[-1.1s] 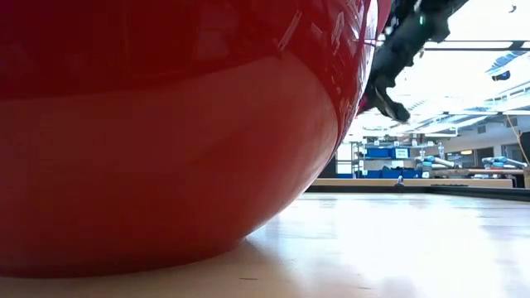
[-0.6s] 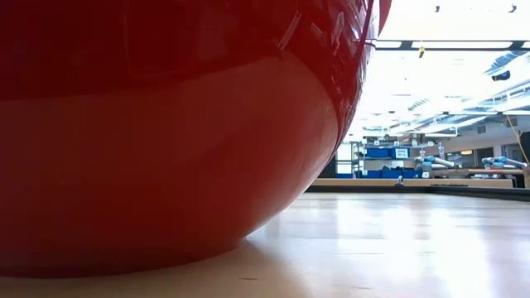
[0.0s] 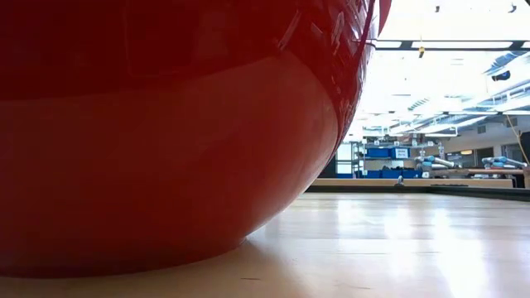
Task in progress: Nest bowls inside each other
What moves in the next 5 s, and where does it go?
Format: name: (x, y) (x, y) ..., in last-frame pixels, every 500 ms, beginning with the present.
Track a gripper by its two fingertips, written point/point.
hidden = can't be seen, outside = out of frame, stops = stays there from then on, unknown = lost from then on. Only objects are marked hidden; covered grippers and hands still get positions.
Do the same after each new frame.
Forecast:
black robot gripper: outside outside outside outside outside outside outside outside (392, 54)/(392, 31) (396, 71)/(395, 49) (400, 88)/(399, 67)

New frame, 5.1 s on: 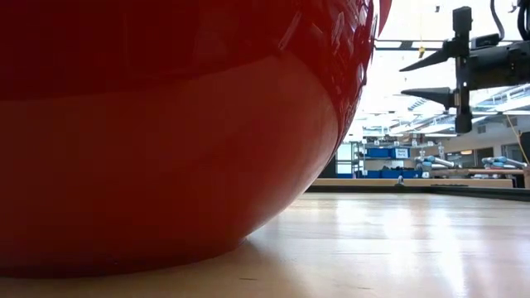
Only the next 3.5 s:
black robot gripper: (401, 92)/(399, 71) (401, 98)/(399, 83) (402, 104)/(399, 94) (402, 108)/(398, 102) stops

